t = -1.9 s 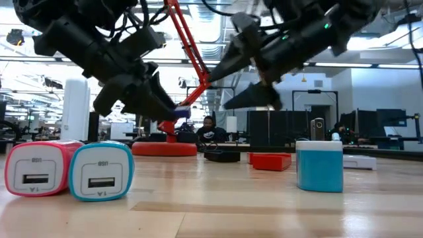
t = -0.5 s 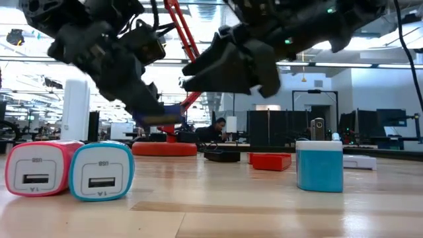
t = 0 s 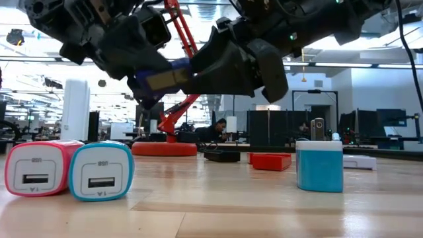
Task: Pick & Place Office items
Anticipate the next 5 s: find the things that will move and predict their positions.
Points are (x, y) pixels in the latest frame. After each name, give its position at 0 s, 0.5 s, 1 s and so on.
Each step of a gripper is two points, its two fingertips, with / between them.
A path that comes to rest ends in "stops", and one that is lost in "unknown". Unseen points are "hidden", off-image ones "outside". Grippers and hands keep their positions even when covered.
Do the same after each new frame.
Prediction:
blue digital timer: (164, 79) (163, 75) (174, 91) (174, 95) (171, 95) (168, 93) (148, 84) (118, 72) (7, 44) hidden hidden
robot's left gripper: (175, 87)/(166, 69) (177, 84)/(167, 65) (175, 88)/(160, 66) (169, 102)/(165, 95) (166, 105)/(160, 91) (165, 100)/(163, 93) (160, 96)/(159, 93) (118, 77)/(115, 72) outside outside outside
robot's right gripper: (183, 90)/(180, 73) (178, 73)/(178, 70) (185, 87)/(185, 86) (191, 100)/(194, 102) (177, 88)/(180, 90) (175, 89)/(178, 92) (174, 88)/(178, 92) (204, 99)/(211, 108) (207, 104)/(217, 112) (207, 107)/(219, 115) (206, 107)/(219, 116)

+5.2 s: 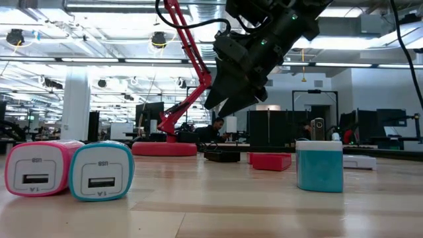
white digital timer: (355, 162) (355, 162) (355, 162) (355, 162) (355, 162) (355, 162) (353, 162) (334, 144) (256, 59) (209, 68) (176, 74)
robot's left gripper: outside outside outside outside (79, 56)/(74, 50) (107, 57)/(104, 51) (107, 56)/(105, 51) (115, 50)/(110, 47) (146, 57)/(140, 59) (160, 68)/(151, 70) (161, 62)/(141, 62)
robot's right gripper: (206, 107)/(219, 116) (206, 108)/(219, 116) (206, 108)/(219, 116) (242, 116)/(253, 125) (325, 139)/(329, 137) (372, 163)/(365, 154) (364, 178)/(359, 172) (361, 176)/(360, 173) (257, 51)/(262, 70) (204, 72)/(212, 93) (169, 62)/(180, 84)

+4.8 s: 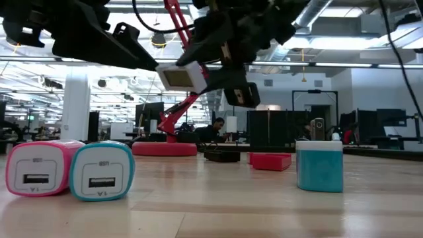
white digital timer: (182, 77) (168, 69) (166, 68) (164, 68) (145, 68) (123, 68) hidden hidden hidden hidden hidden
robot's left gripper: (157, 67)/(138, 65) (166, 54)/(149, 62) (167, 61)/(157, 66) (162, 66)/(159, 68) (163, 65)/(159, 67) (123, 69)/(118, 67) outside outside outside outside outside
robot's right gripper: (180, 68)/(190, 89) (165, 58)/(176, 79) (160, 56)/(172, 76) (162, 55)/(173, 76) (160, 42)/(176, 85) (209, 42)/(213, 79) (221, 76)/(226, 106) (215, 77)/(222, 107) (211, 70)/(218, 102) (210, 68)/(217, 100) (212, 72)/(219, 103)

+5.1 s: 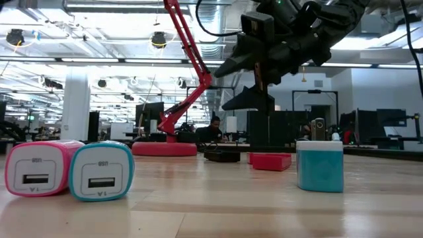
red digital timer: (269, 159) (269, 159) (269, 159) (269, 159) (270, 159) (271, 159) (213, 77) (172, 69) (156, 67) (154, 68) (124, 68)
robot's left gripper: outside (8, 48)/outside (92, 60)/(85, 50) (98, 64)/(93, 55) (101, 61)/(95, 51) (116, 47)/(114, 33) (150, 70)/(149, 45) (153, 76)/(150, 45) (151, 80)/(148, 55) (150, 72)/(149, 66) (128, 68)/(123, 63)
robot's right gripper: (215, 77)/(222, 107) (257, 102)/(258, 117) (285, 141)/(280, 146) (287, 153)/(281, 154) (276, 172)/(273, 170) (274, 164)/(271, 161) (214, 82)/(211, 78) (171, 82)/(167, 74) (161, 75)/(158, 67) (162, 76)/(157, 64) (213, 75)/(198, 76)

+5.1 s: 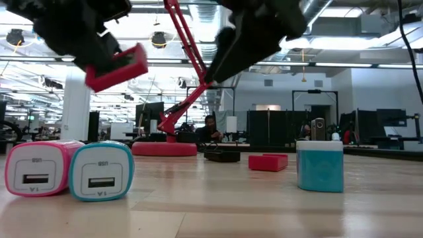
red digital timer: (117, 68) (28, 58) hidden hidden hidden hidden hidden hidden hidden hidden hidden
robot's left gripper: (117, 73)/(112, 68) (32, 61)/(24, 56) outside outside outside outside outside (47, 53)/(39, 46) (92, 69)/(91, 66) stops
robot's right gripper: (217, 79)/(206, 81) (234, 71)/(231, 80) (231, 81)/(232, 92) (223, 77)/(228, 90) (223, 75)/(227, 89) (222, 75)/(227, 88) (222, 74)/(227, 89) (234, 112)/(242, 124) (219, 141)/(231, 146) (213, 130)/(231, 137) (208, 130)/(228, 138)

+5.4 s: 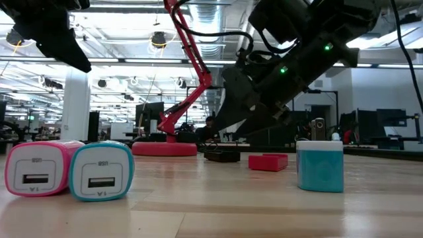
black digital timer: (222, 156) (222, 156) (220, 156) (215, 155) (192, 126) (164, 90) (150, 74) (143, 68) (142, 67) (104, 50) hidden
robot's left gripper: (92, 70)/(91, 66) (92, 70)/(90, 67) (90, 71)/(89, 67) (90, 71)/(89, 67) (99, 59)/(98, 54) (123, 80)/(123, 62) (142, 78)/(143, 53) (143, 79)/(142, 64) (145, 69)/(144, 64) (121, 57)/(116, 50) outside
robot's right gripper: (213, 129)/(235, 135) (202, 156)/(227, 155) (211, 169)/(230, 166) (217, 170)/(226, 167) (194, 132)/(197, 120) (166, 91)/(167, 78) (149, 74)/(149, 60) (147, 76)/(148, 63) (147, 77)/(148, 63) (183, 113)/(180, 96) (198, 122)/(203, 115)

